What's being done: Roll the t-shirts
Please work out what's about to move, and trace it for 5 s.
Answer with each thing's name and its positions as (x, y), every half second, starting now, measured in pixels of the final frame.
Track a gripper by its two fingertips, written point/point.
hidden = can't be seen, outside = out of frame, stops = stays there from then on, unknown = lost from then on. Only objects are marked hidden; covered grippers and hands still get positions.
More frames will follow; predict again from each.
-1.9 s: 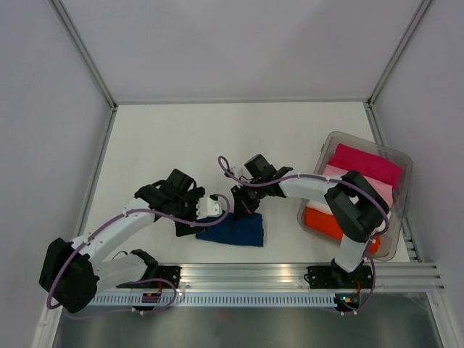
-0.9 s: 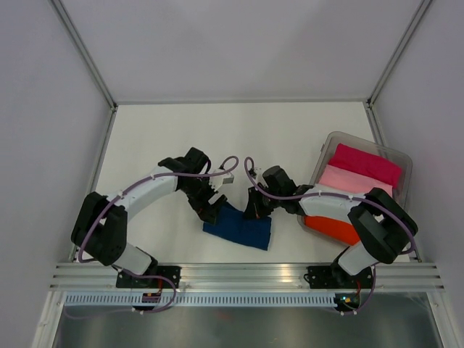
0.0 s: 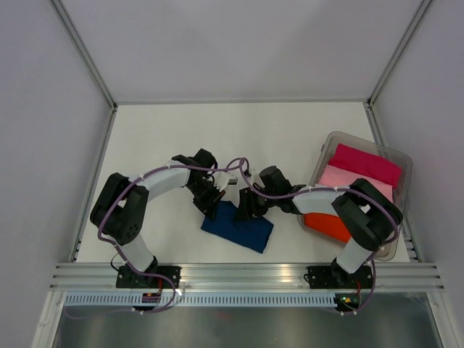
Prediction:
rolled navy blue t-shirt: (237, 227) (236, 224) (234, 225) (238, 211) (245, 197) (281, 180) (318, 162) (350, 148) (345, 160) (341, 163) (339, 165)
robot's left gripper: (214, 219)/(214, 219) (213, 218)/(213, 218) (207, 211)/(213, 219) (205, 192)/(213, 203) (202, 191)/(210, 202) (203, 175)/(212, 186) (202, 169)/(211, 181) stops
robot's right gripper: (235, 219)/(243, 215) (233, 217)/(237, 216) (234, 216)/(234, 216) (239, 202)/(239, 202) (245, 189)/(245, 189) (259, 163)/(259, 163) (312, 127)/(312, 127) (358, 146)/(358, 146) (352, 158)/(352, 158) (346, 159)/(346, 159) (343, 164)/(344, 167)

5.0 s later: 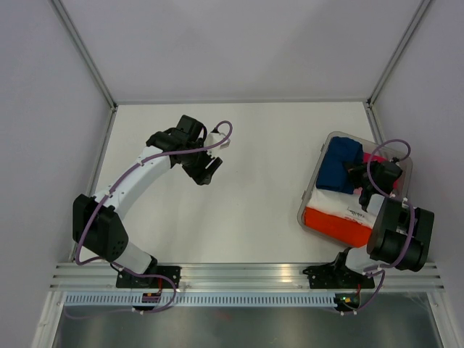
robot's right gripper: (343, 164)/(343, 164) (352, 160)/(357, 168) (349, 169)/(358, 179) (338, 173)/(350, 186) (339, 176)/(340, 177) (345, 182)/(346, 183) (352, 181)/(356, 186) (357, 176)/(357, 176) (346, 187)/(346, 187) (353, 190)/(353, 190) (360, 184)/(360, 184)

